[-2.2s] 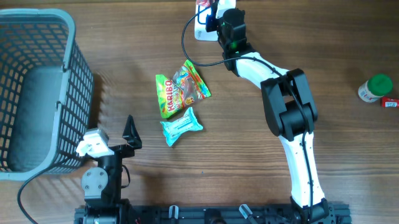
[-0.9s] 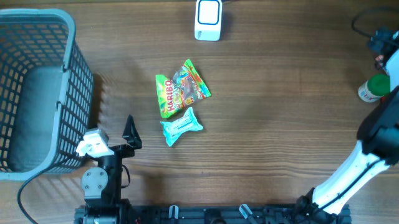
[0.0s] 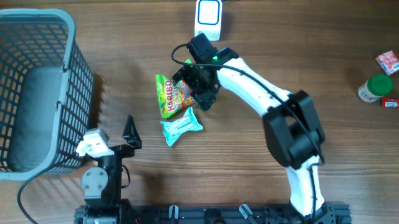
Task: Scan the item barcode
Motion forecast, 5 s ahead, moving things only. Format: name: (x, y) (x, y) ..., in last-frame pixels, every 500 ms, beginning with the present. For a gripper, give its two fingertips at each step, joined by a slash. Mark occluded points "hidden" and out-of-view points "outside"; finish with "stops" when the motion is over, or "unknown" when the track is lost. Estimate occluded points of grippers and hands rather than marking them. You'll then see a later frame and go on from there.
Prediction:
green Haribo candy bag: (181, 90) (180, 90) (193, 88) (206, 86) (171, 91) (175, 69) (179, 46) (188, 30) (201, 18) (214, 6) (299, 23)
robot's right gripper: (175, 85)/(195, 105) (186, 95)/(187, 98) (219, 94)/(220, 95) (207, 84)/(207, 84) (164, 86)/(163, 85) (164, 85)/(164, 84) (181, 55)/(181, 55) (186, 15)/(186, 16) (189, 6)/(189, 8) outside/(210, 0) (350, 28)/(350, 29)

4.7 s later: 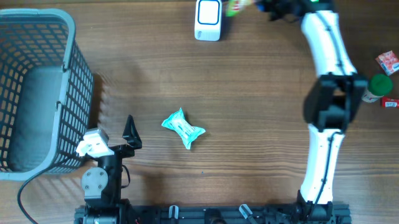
green Haribo candy bag: (238, 4) (339, 35) (360, 42) stops
teal wipes packet: (183, 128) (183, 128) (183, 128) (183, 128) (183, 128) (191, 127) (197, 116) (182, 84) (162, 60) (152, 58) (155, 55)
robot's right gripper: outside (362, 20)/(365, 36) (268, 25)/(293, 43) (182, 119)/(199, 111) (172, 126)/(187, 117) (190, 133)/(192, 133) (199, 114)/(200, 115) (183, 87)/(184, 89) (165, 49)/(164, 48) (151, 62)/(150, 60) (149, 65)/(148, 63)

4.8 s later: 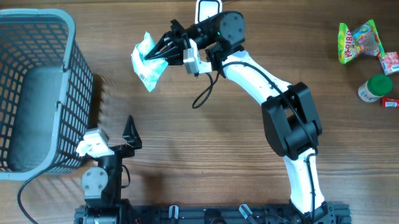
teal wipes packet: (149, 62) (164, 45) (181, 27) (198, 19) (219, 28) (321, 50) (353, 85) stops
robot's right gripper: (148, 63)/(147, 62) (169, 63)/(168, 63) (188, 15)/(189, 15) (207, 13)/(207, 14) (206, 30)/(206, 31) (331, 53)/(331, 53) (342, 49)/(362, 69) (361, 29)/outside (345, 98)/(381, 112) (365, 151)/outside (297, 111)/(333, 104)

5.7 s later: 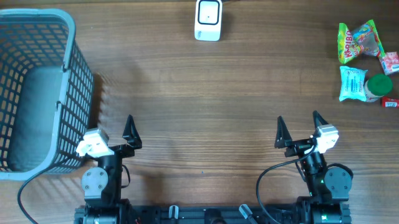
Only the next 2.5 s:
robot's left gripper: (98, 123)/(128, 117) (97, 122)/(128, 117) (103, 120)/(134, 117) (109, 121)/(139, 119) stops

